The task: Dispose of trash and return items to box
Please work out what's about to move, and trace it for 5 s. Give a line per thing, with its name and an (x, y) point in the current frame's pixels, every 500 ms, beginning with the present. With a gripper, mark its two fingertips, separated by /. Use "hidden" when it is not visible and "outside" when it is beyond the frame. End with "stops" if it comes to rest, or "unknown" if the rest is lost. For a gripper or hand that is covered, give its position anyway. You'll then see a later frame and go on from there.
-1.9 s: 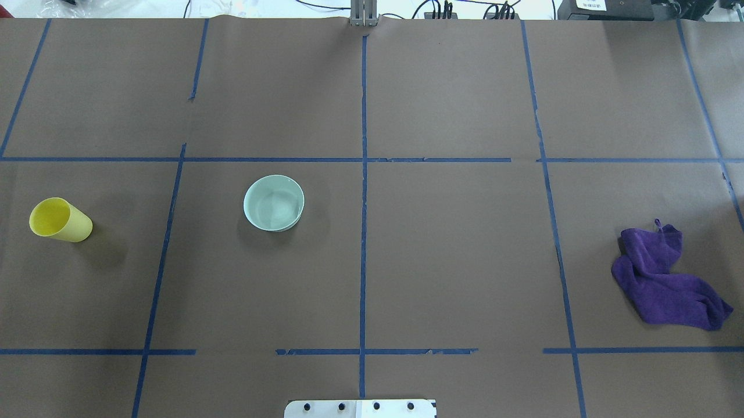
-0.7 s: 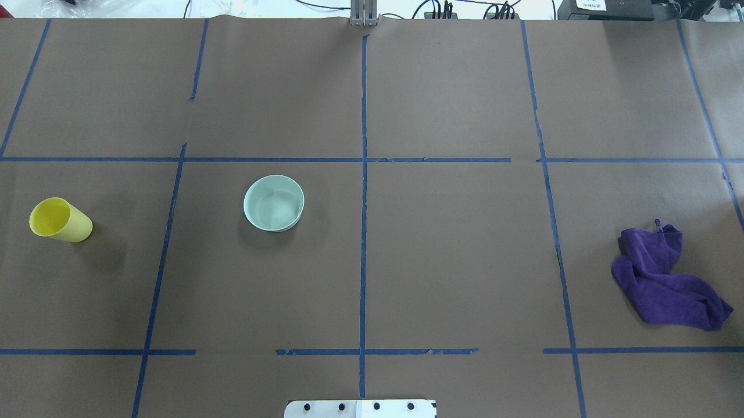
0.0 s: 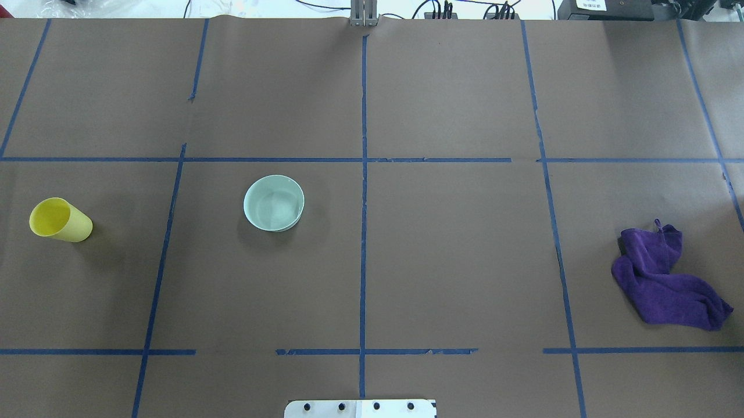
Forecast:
yellow cup: (60, 219) (60, 219) (60, 219) (60, 219) (63, 219) (50, 226) (5, 231) hidden hidden hidden hidden
left gripper: outside outside (18, 181)/(11, 177) (49, 204)/(41, 201) (47, 209)/(41, 207) (34, 217)/(28, 214) outside outside outside outside outside

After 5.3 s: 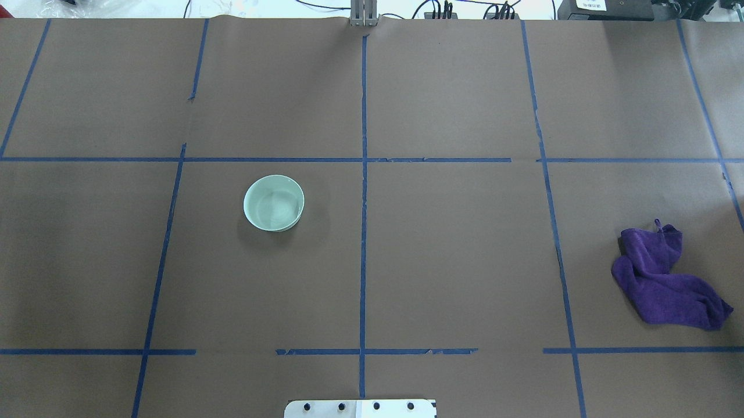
right gripper: outside outside (681, 195)/(695, 200) (645, 244)/(659, 252) (641, 271)/(654, 281) (637, 276)/(645, 284) (651, 264)/(655, 269) (659, 255)/(663, 260) outside outside outside

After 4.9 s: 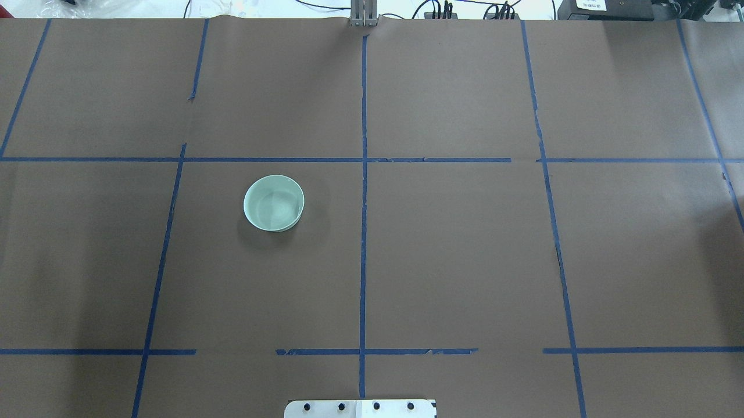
mint green bowl: (274, 203) (274, 203) (274, 203) (274, 203) (274, 203) (274, 203) (274, 203) (275, 205) (269, 210) (183, 182) (98, 154)
left gripper: outside outside outside outside (103, 184)/(94, 180) (189, 197)/(181, 192) (253, 206)/(246, 200) (261, 207)/(253, 201) (256, 205)/(249, 200) (165, 173)/(158, 169) (74, 141)/(67, 137)

